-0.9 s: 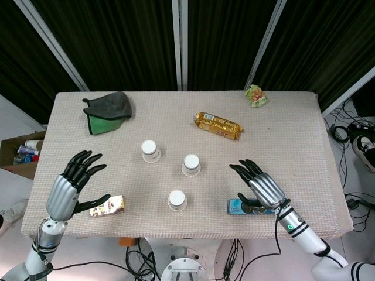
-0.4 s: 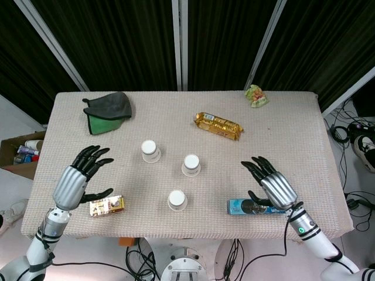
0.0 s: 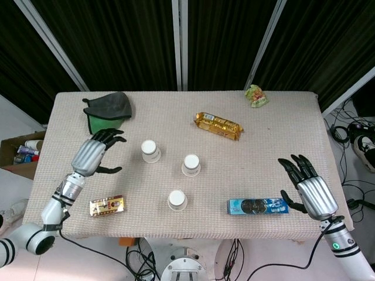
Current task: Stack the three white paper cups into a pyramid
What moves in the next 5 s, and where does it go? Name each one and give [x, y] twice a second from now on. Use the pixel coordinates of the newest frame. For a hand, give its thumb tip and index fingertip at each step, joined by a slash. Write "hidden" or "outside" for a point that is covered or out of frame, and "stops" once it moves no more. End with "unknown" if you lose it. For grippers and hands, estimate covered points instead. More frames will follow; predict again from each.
white paper cup: [151, 151] [151, 151] [151, 151] [154, 156] [169, 168] [176, 164] stops
left robot hand: [121, 168]/[126, 140] [139, 158]/[145, 132] [147, 156]/[152, 134] [152, 162]/[156, 142] [166, 174]/[171, 156] [174, 170]/[179, 152] [174, 168]/[178, 151] [172, 169]/[179, 150] [168, 168]/[176, 144] [145, 166]/[152, 137] [116, 171]/[120, 139]
right robot hand: [281, 191]/[278, 159] [284, 189]/[282, 158] [287, 189]/[286, 158] [287, 190]/[287, 159] [288, 192]/[288, 161] [292, 193]/[292, 162] [294, 194]/[295, 162] [294, 193]/[295, 162] [289, 194]/[288, 163] [260, 200]/[251, 168] [212, 207]/[190, 178]

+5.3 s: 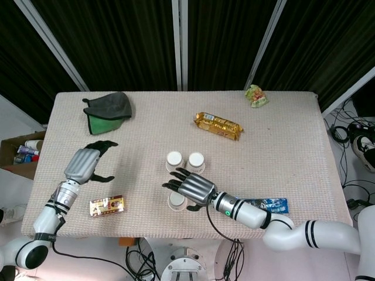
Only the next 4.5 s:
white paper cup: [177, 200] [177, 200] [178, 185] [192, 163] [184, 158] [186, 156] stops
left robot hand: [114, 177]/[118, 145] [112, 178]/[115, 145] [110, 177]/[112, 144] [111, 179]/[112, 146] [108, 179]/[110, 146] [109, 180]/[110, 146] [109, 180]/[111, 147] [106, 177]/[107, 144] [89, 176]/[89, 144] [73, 179]/[70, 146]
right robot hand: [187, 208]/[162, 186] [182, 205]/[163, 193] [183, 193]/[168, 179] [196, 167]/[182, 151] [186, 163]/[172, 147] [188, 161]/[175, 144] [188, 160]/[175, 145] [192, 161]/[174, 138] [229, 164]/[216, 131] [277, 167]/[276, 133]

